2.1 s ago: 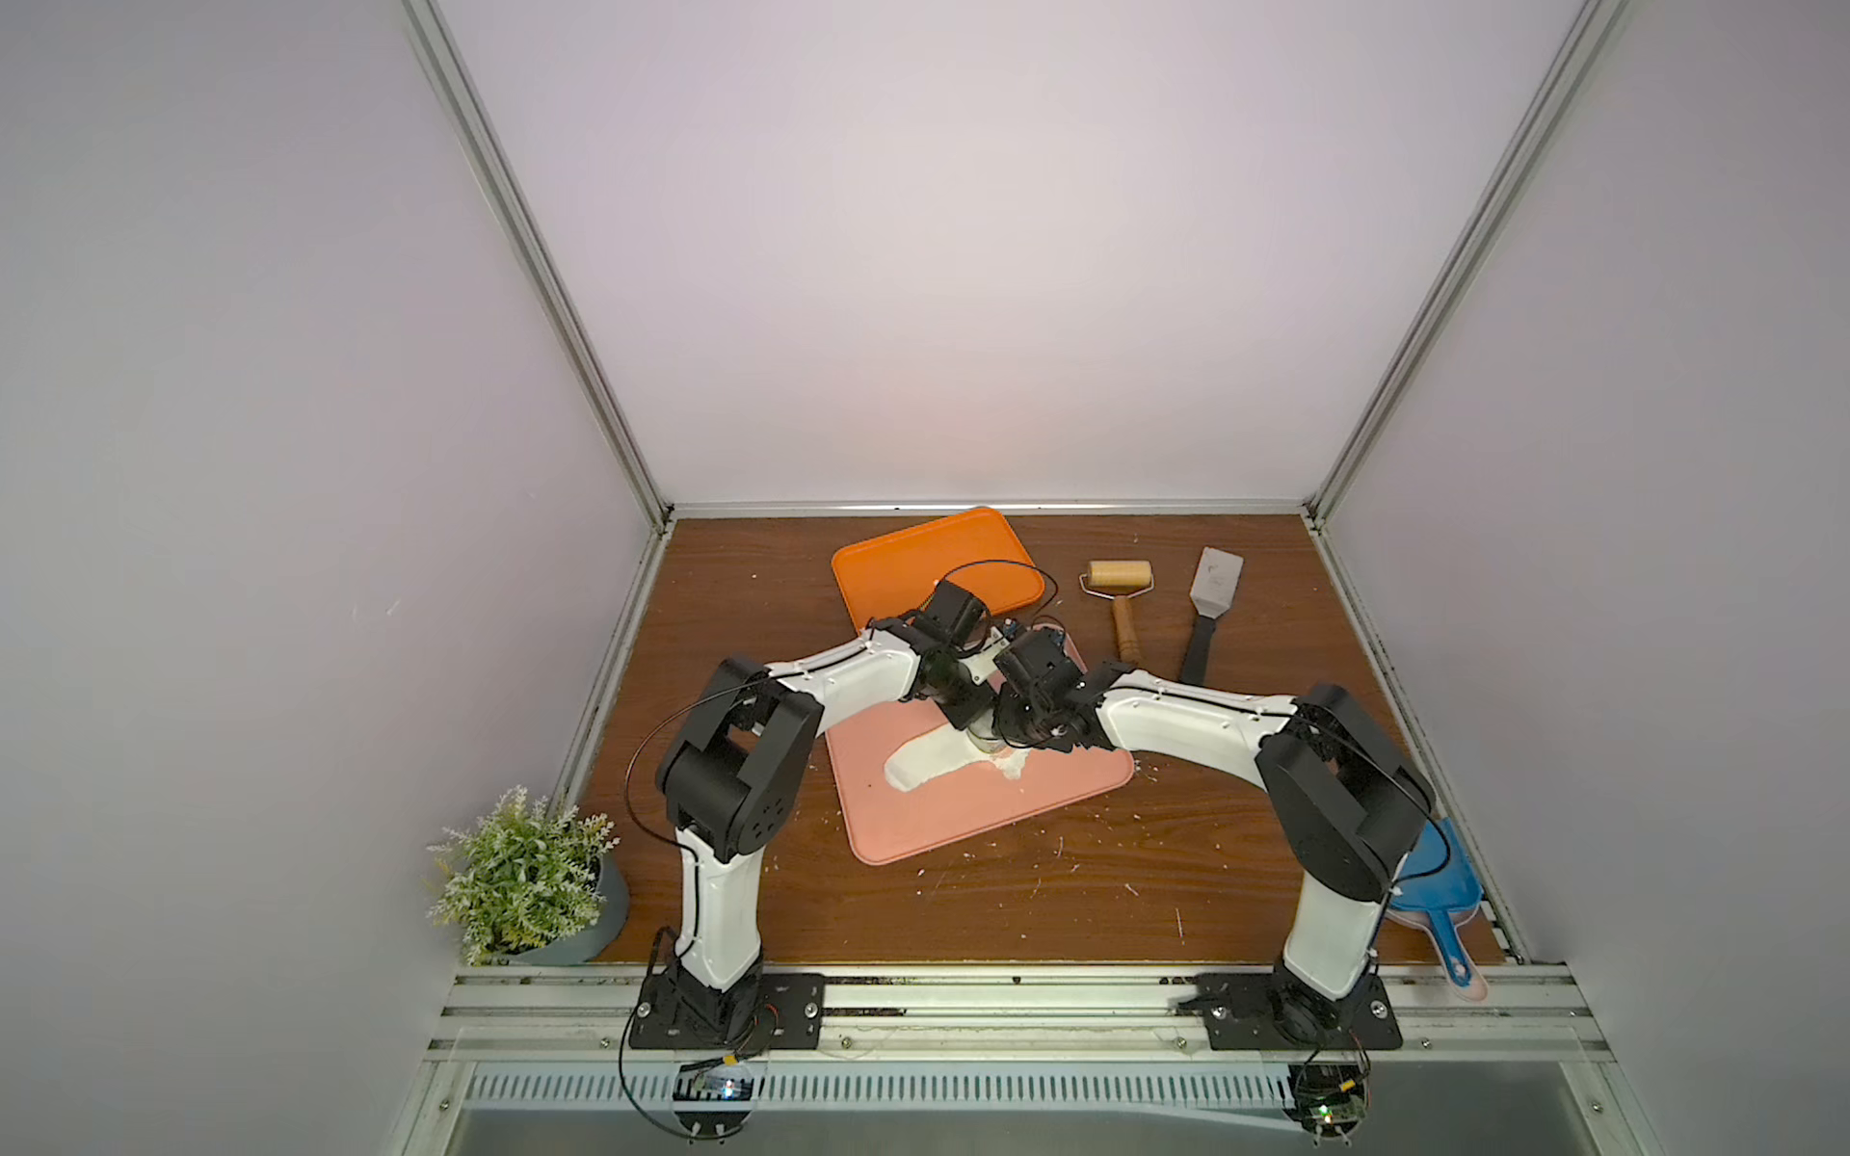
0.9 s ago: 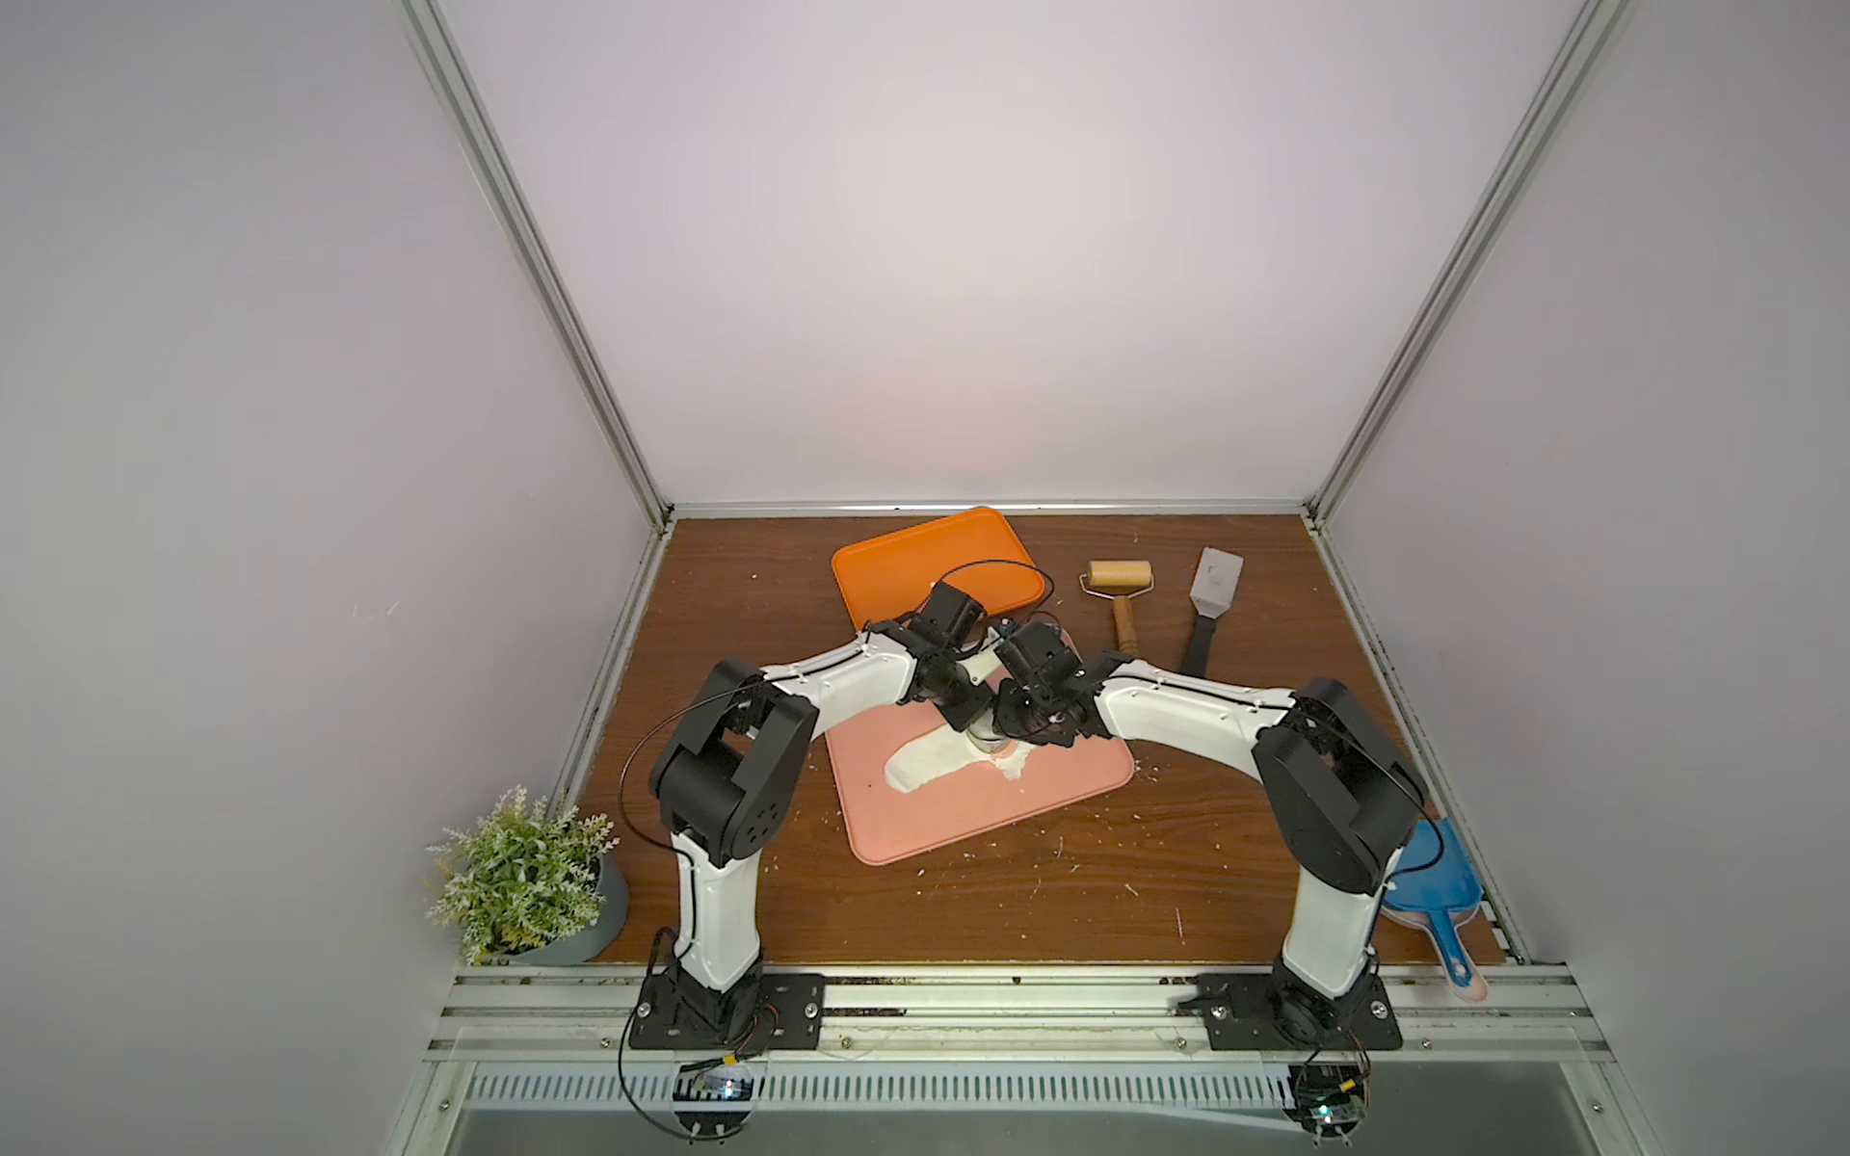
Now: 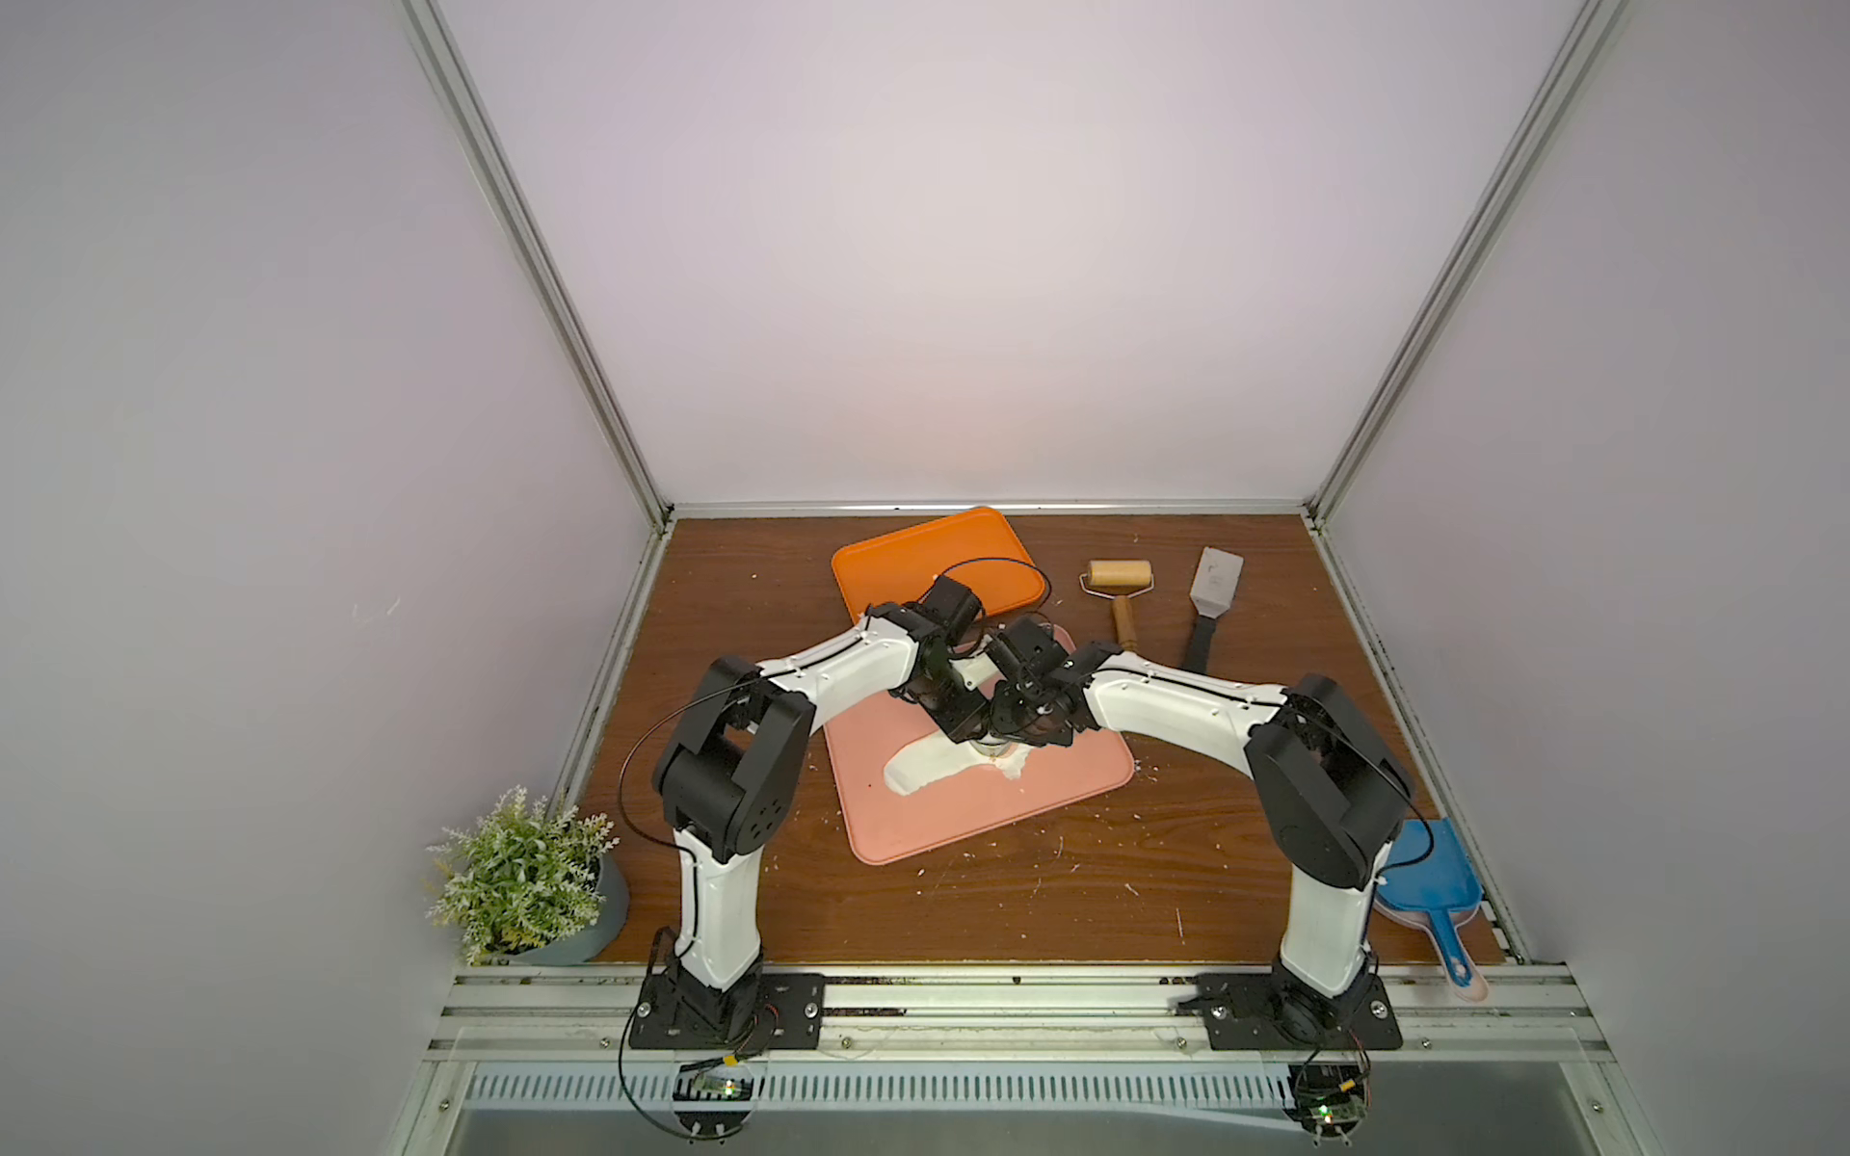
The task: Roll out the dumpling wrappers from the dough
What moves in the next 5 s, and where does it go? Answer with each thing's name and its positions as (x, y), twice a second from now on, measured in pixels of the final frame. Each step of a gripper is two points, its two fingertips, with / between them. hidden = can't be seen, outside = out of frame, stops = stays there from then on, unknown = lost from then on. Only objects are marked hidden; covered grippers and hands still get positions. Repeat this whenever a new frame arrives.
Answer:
robot's left gripper: (972, 711)/(993, 733) (938, 714)/(967, 749) (926, 697)/(958, 732) (831, 704)/(872, 729) (798, 719)/(850, 748) stops

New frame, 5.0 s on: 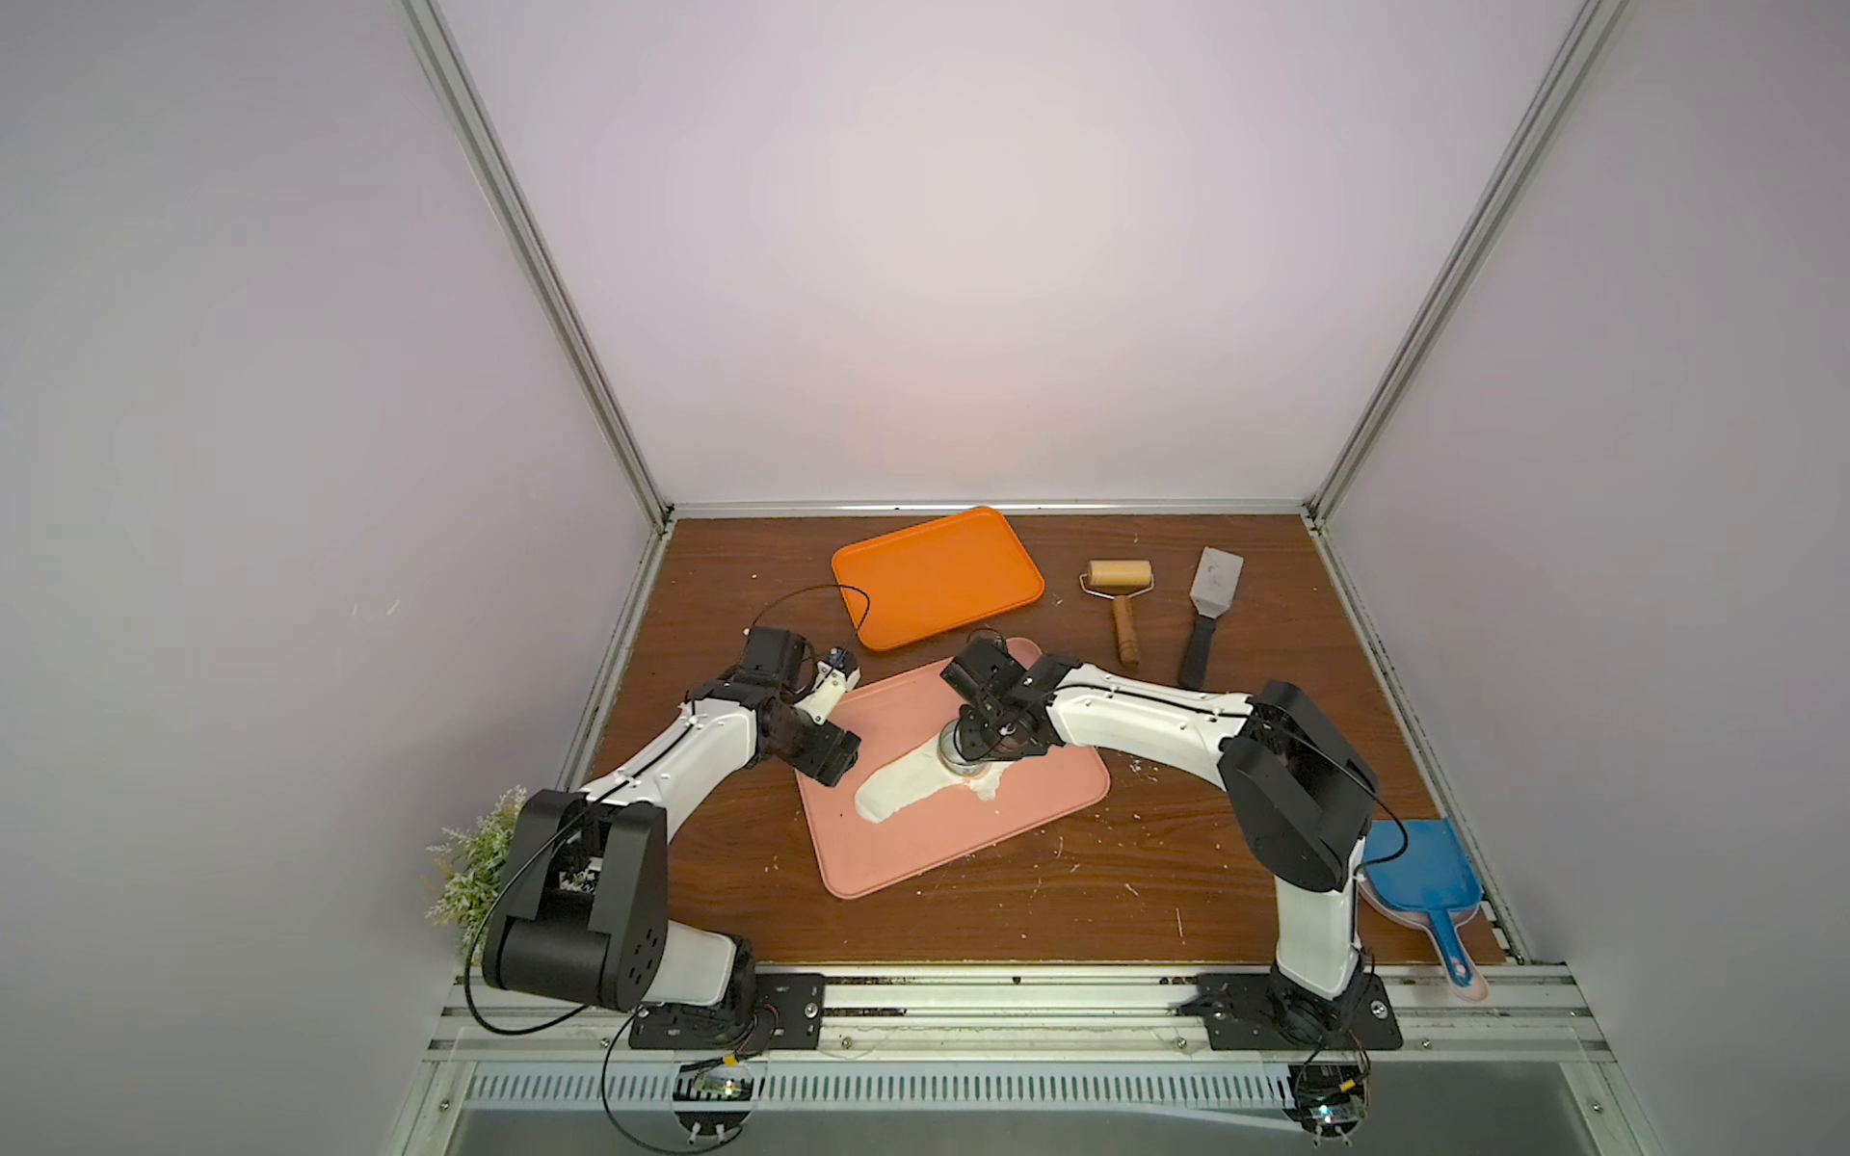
white dough sheet: (928, 775) (934, 772) (934, 772) (934, 772) (934, 772) (934, 771) (938, 765) (948, 757) (949, 745) (951, 734) (954, 727)
robot's left gripper: (809, 727)/(857, 753) (810, 727)/(858, 754) (851, 756)/(886, 793) (851, 769)/(883, 815) (857, 769)/(886, 810) (872, 770)/(889, 796) (884, 791)/(885, 791) (896, 761)/(896, 761) (906, 721)/(906, 721) (909, 706)/(909, 706) (915, 690)/(915, 690)

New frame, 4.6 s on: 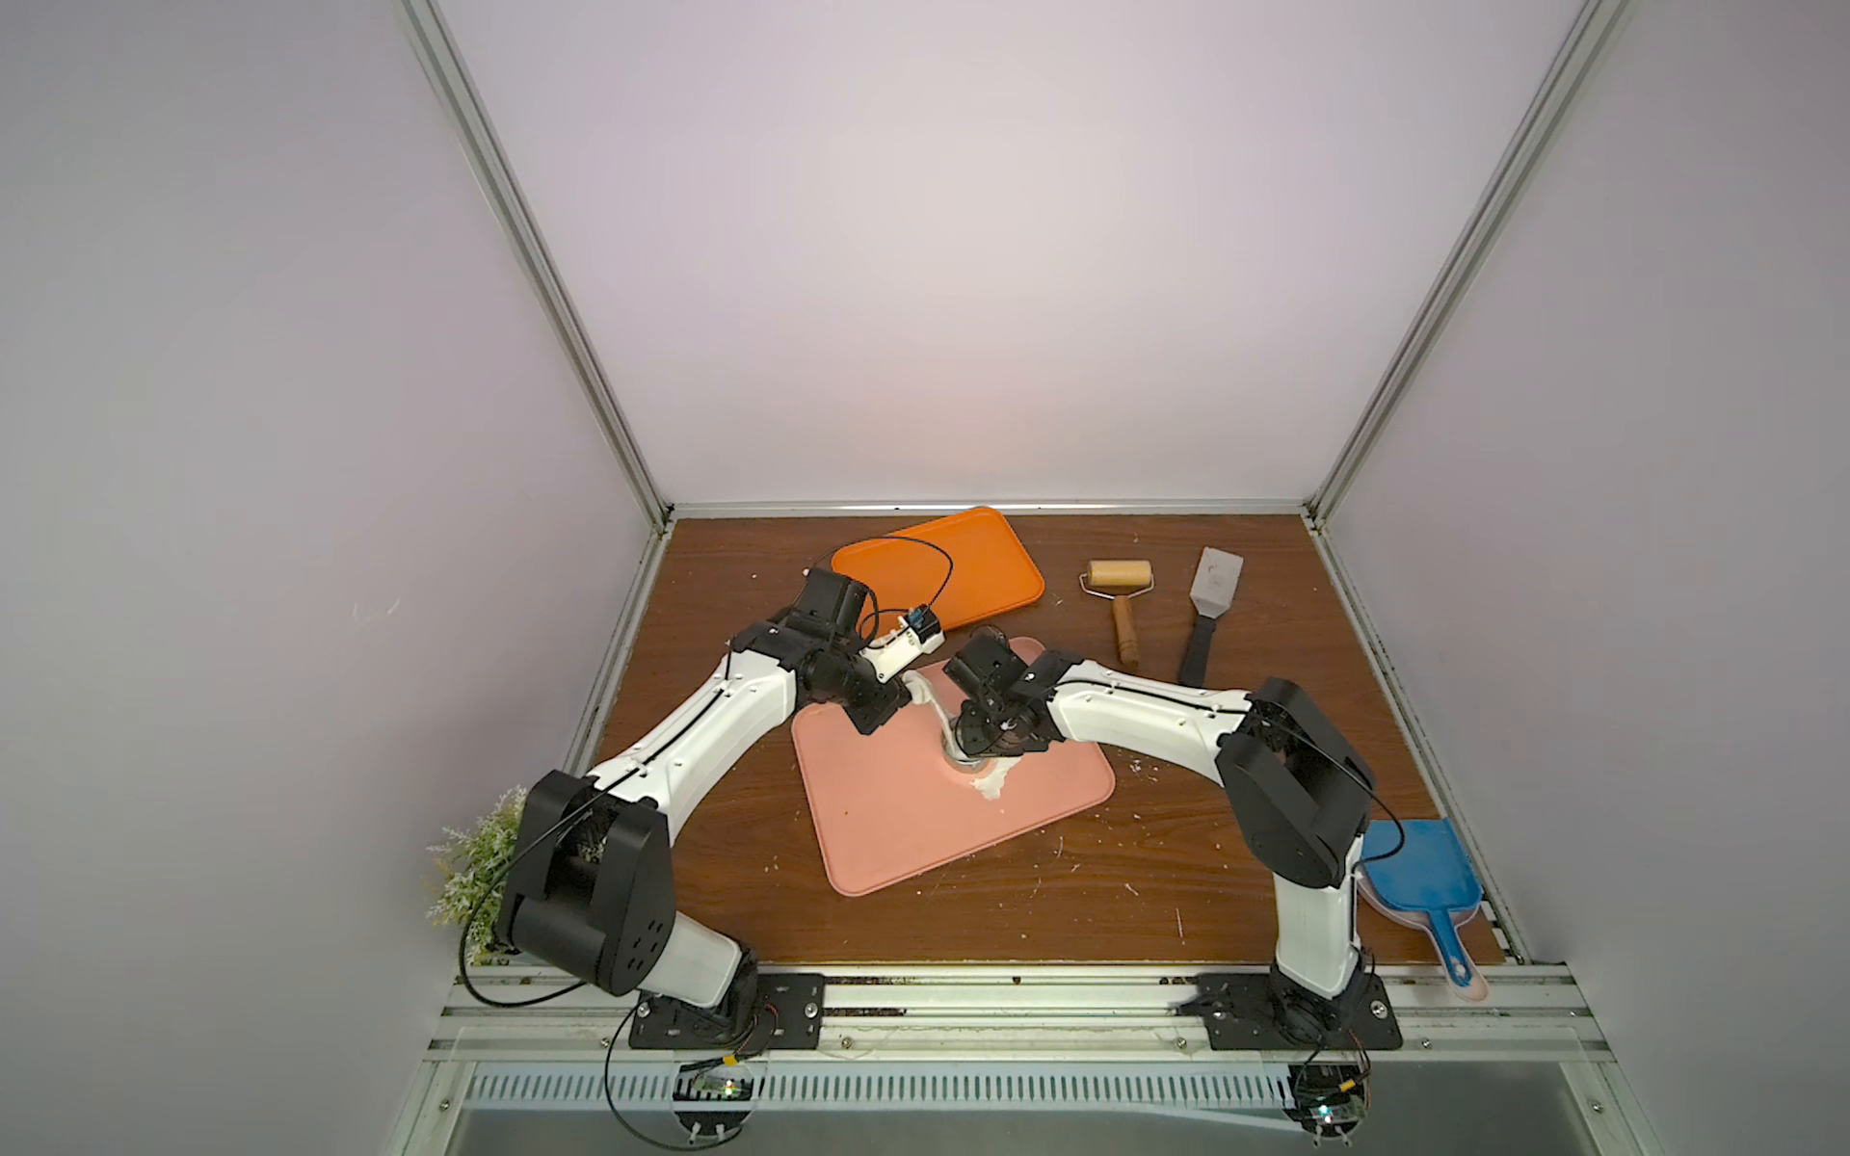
white dough sheet: (951, 731) (955, 726) (957, 722) (959, 721) (973, 719) (998, 717) (1019, 724) (1023, 728) (999, 721) (955, 713) (894, 732)
robot's left gripper: (911, 696)/(911, 696) (916, 685)/(916, 685) (921, 677)/(921, 677) (921, 677)/(921, 677) (928, 664)/(928, 664) (987, 670)/(987, 670) (1036, 694)/(1036, 694) (1035, 703)/(1035, 703) (1010, 690)/(1010, 690) (936, 684)/(936, 684) (883, 730)/(883, 730)
robot's right gripper: (989, 743)/(991, 743) (988, 742)/(990, 742) (981, 749)/(995, 747) (967, 737)/(990, 735) (970, 727)/(1008, 724) (1063, 694)/(1111, 704) (1104, 706)/(1154, 721) (1099, 701)/(1148, 716) (1092, 704)/(1141, 718) (1079, 701)/(1126, 714) (1060, 694)/(1106, 705)

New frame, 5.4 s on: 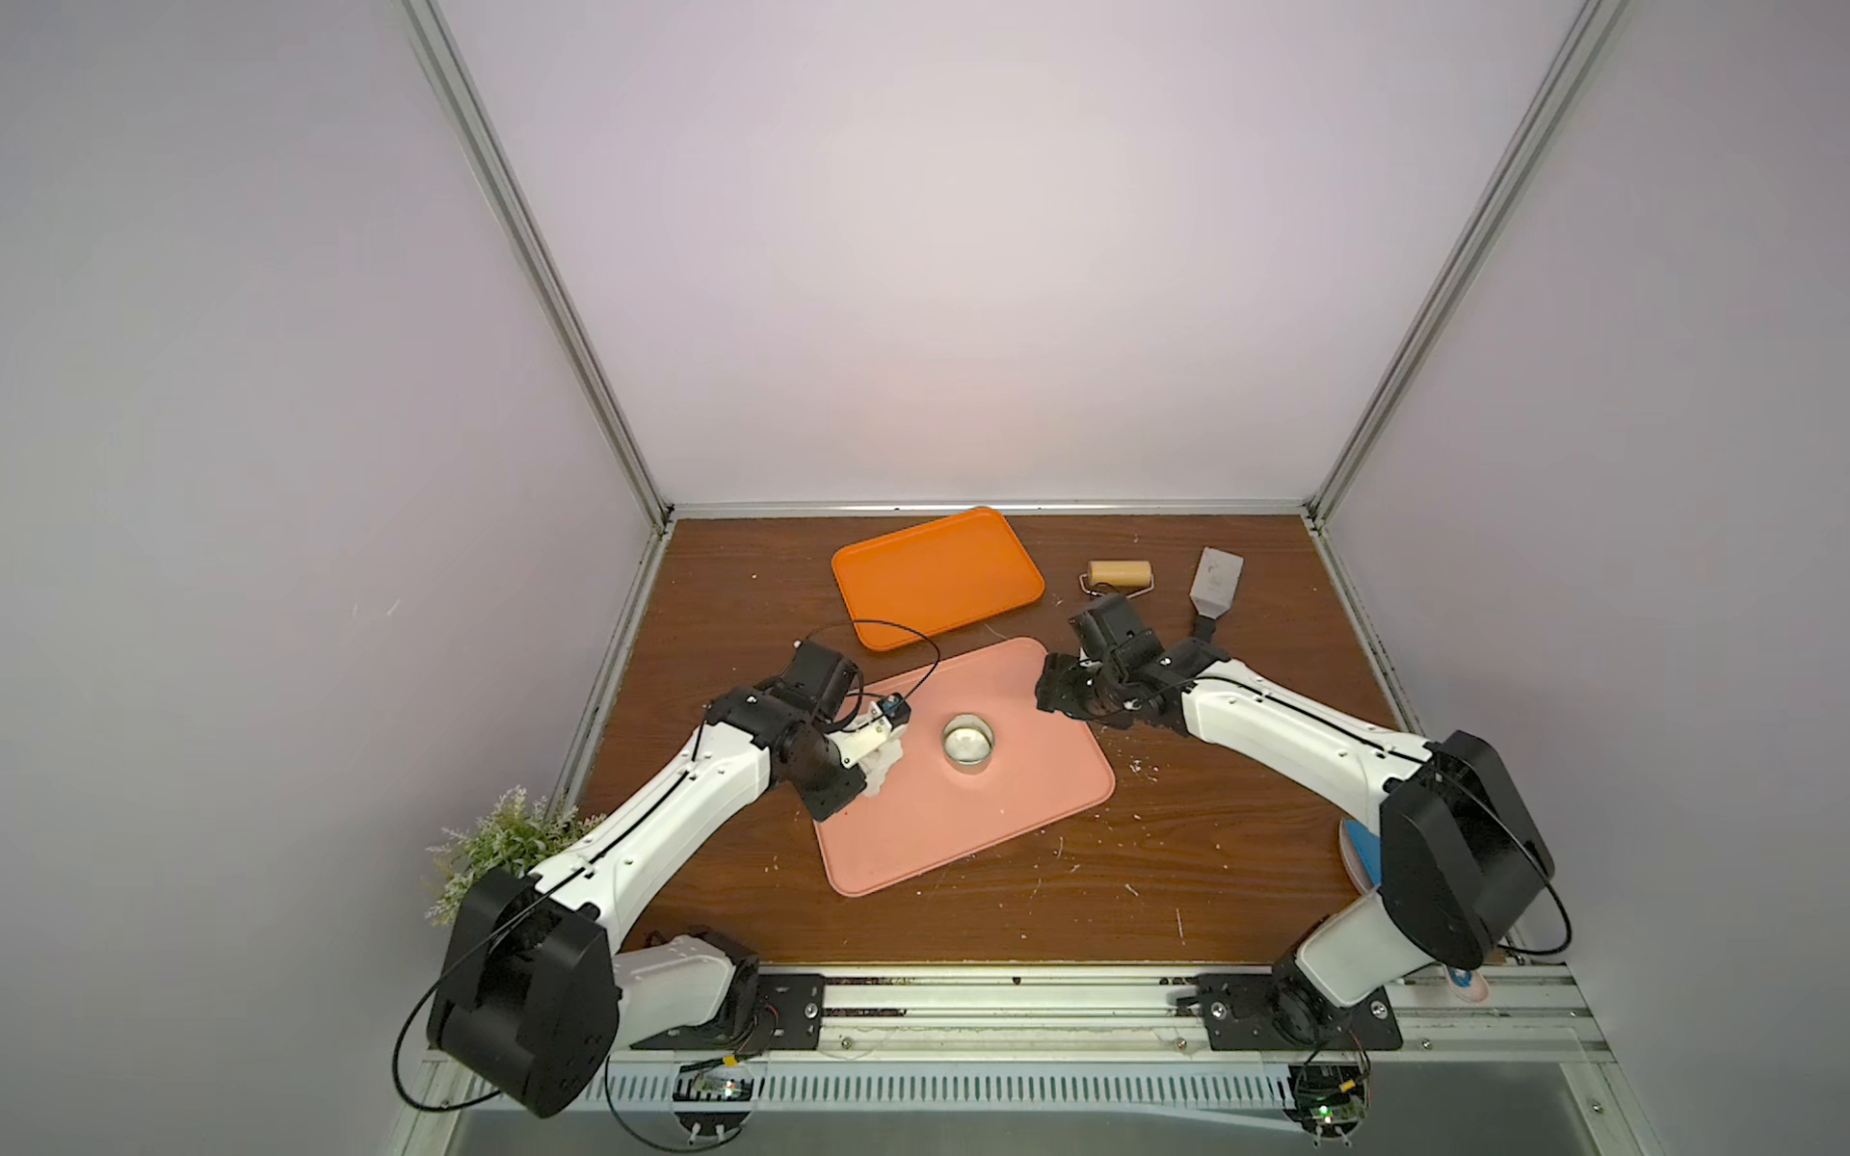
metal ring cutter: (968, 746) (968, 746) (968, 746) (968, 746) (968, 746) (968, 746) (967, 744) (1017, 727) (1102, 701) (1160, 700) (1201, 715)
robot's left gripper: (847, 771)/(857, 786) (856, 743)/(884, 787) (866, 752)/(891, 799) (868, 711)/(900, 761) (823, 710)/(871, 742) stops
robot's right gripper: (1035, 692)/(1079, 700) (1007, 697)/(1049, 703) (995, 686)/(1036, 693) (993, 686)/(1034, 693) (975, 724)/(1012, 723) (975, 731)/(995, 729) (985, 731)/(992, 730) (987, 723)/(988, 723) (1054, 687)/(1055, 688) (1257, 723)/(1257, 724) (1261, 716)/(1300, 764)

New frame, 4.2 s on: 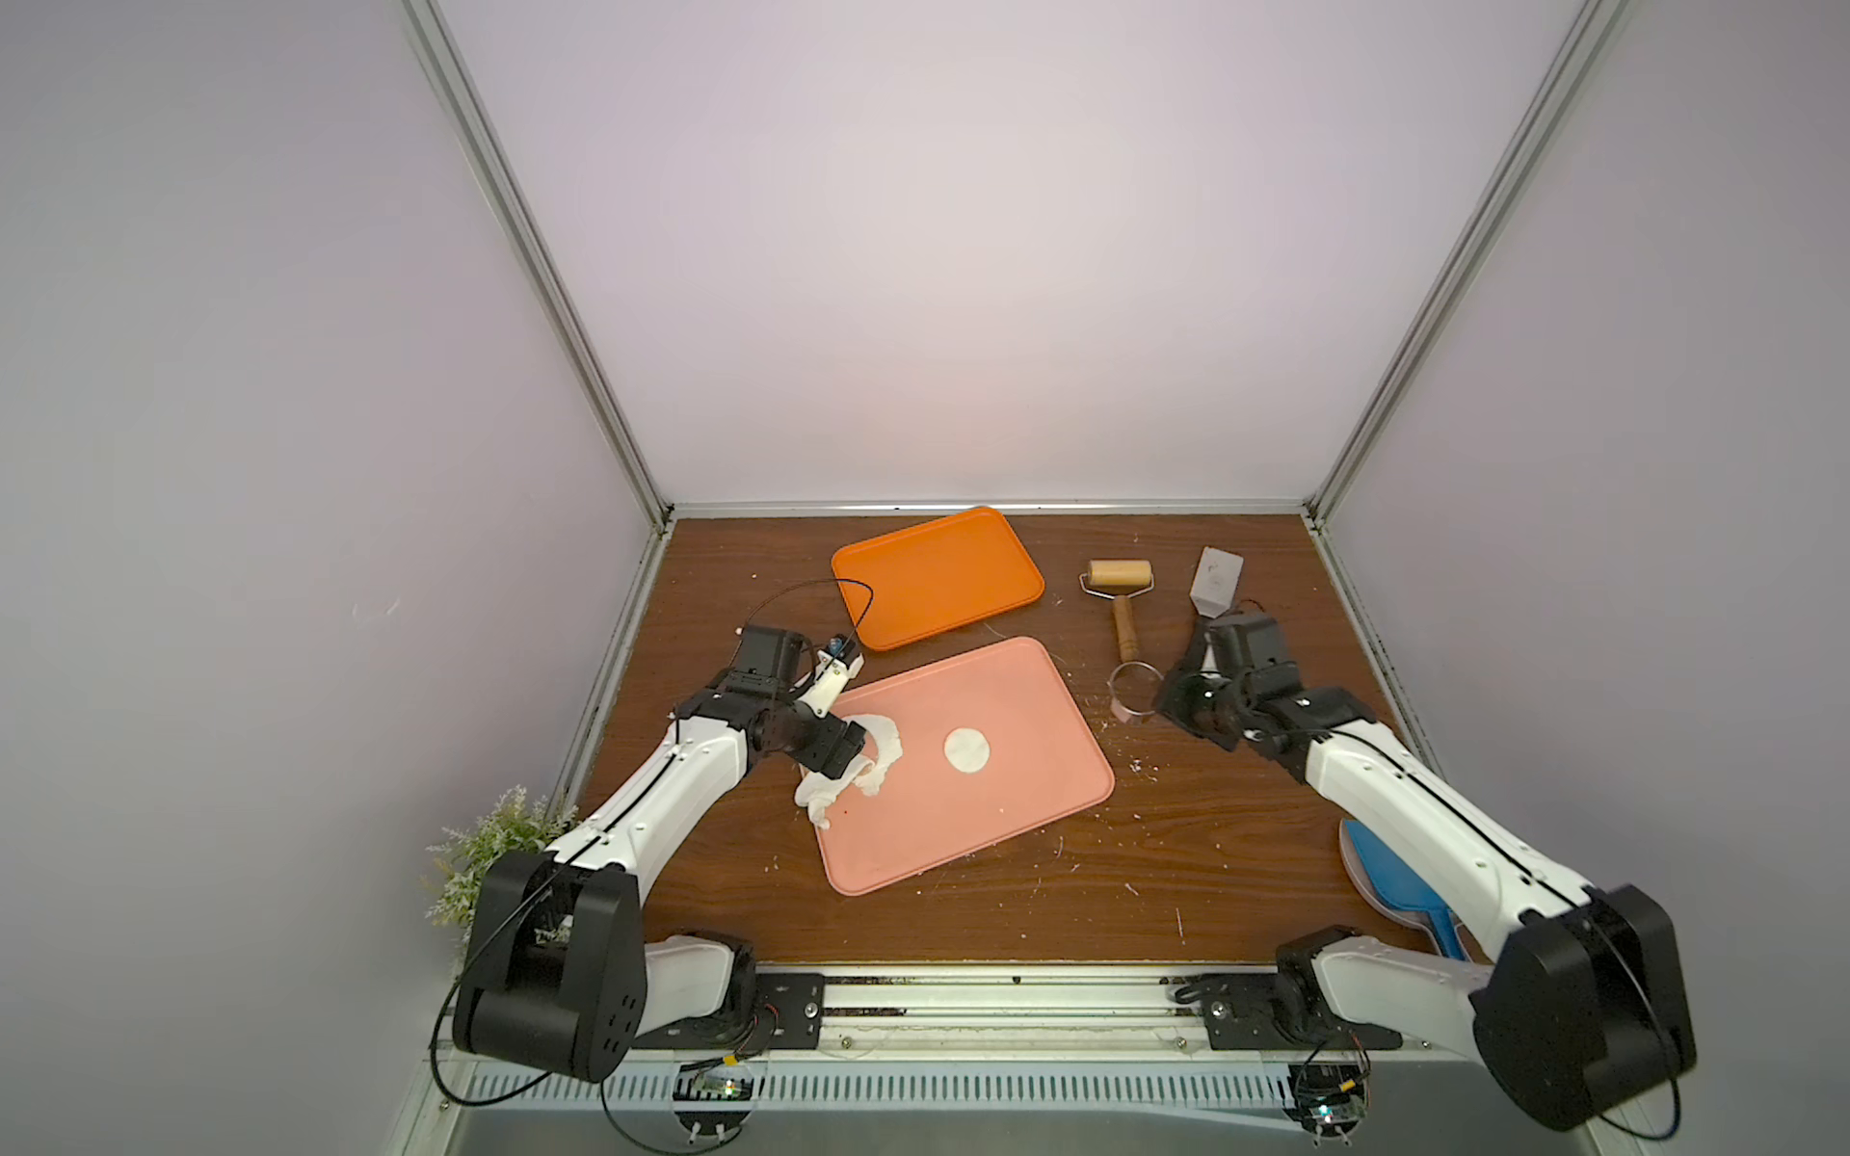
metal ring cutter: (1136, 691) (1177, 706) (1217, 722) (1257, 737) (1257, 737) (1257, 737) (1257, 737) (1257, 737) (1257, 737) hidden hidden
black-handled metal spatula: (1208, 613) (1207, 613) (1206, 613) (1205, 613) (1207, 614) (1208, 615) (1200, 608) (1189, 598) (1179, 589) (1093, 744) (1077, 816)
robot's right gripper: (1154, 696)/(1155, 696) (1277, 739)/(1278, 739) (1265, 685)/(1311, 737) (1184, 624)/(1236, 653) (1179, 606)/(1218, 622) (1195, 611)/(1224, 623) (1197, 609)/(1215, 616) (1189, 607)/(1208, 613) (1184, 580)/(1205, 586) (1047, 746)/(1069, 737) (1068, 839)/(1088, 827)

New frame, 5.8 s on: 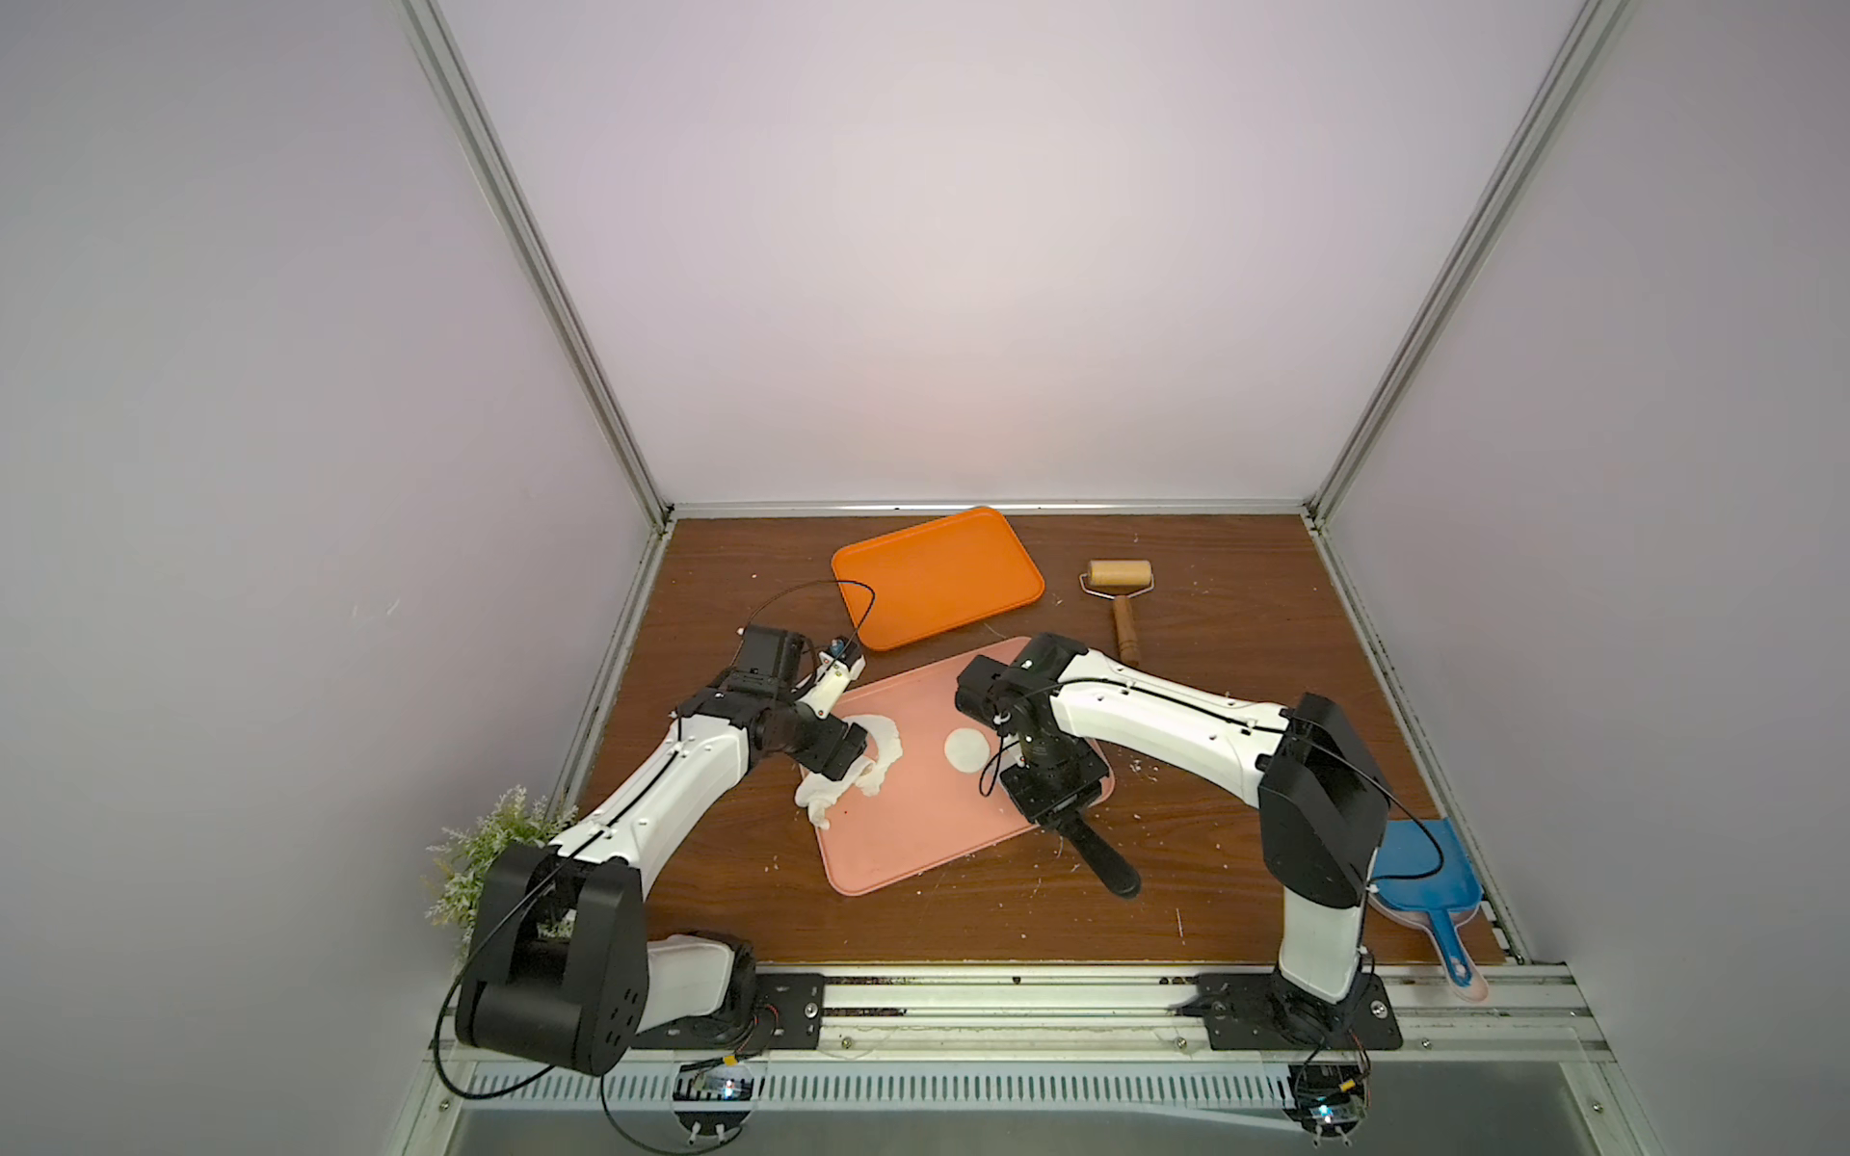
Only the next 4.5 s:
round dough wrapper: (966, 751) (966, 751) (964, 749) (960, 746) (957, 743) (952, 737) (946, 732) (942, 721) (936, 710) (927, 691)
black-handled metal spatula: (1058, 806) (1052, 802) (1045, 805) (1037, 813) (1029, 821) (1017, 817) (1005, 813) (996, 804) (986, 792) (972, 770)
robot's right gripper: (1053, 830)/(1072, 817) (1043, 826)/(1063, 813) (1037, 825)/(1057, 812) (1024, 828)/(1045, 816) (1011, 834)/(1031, 824) (1002, 836)/(1023, 827) (985, 823)/(1005, 816) (979, 818)/(999, 811) (968, 800)/(988, 794) (952, 776)/(972, 771)

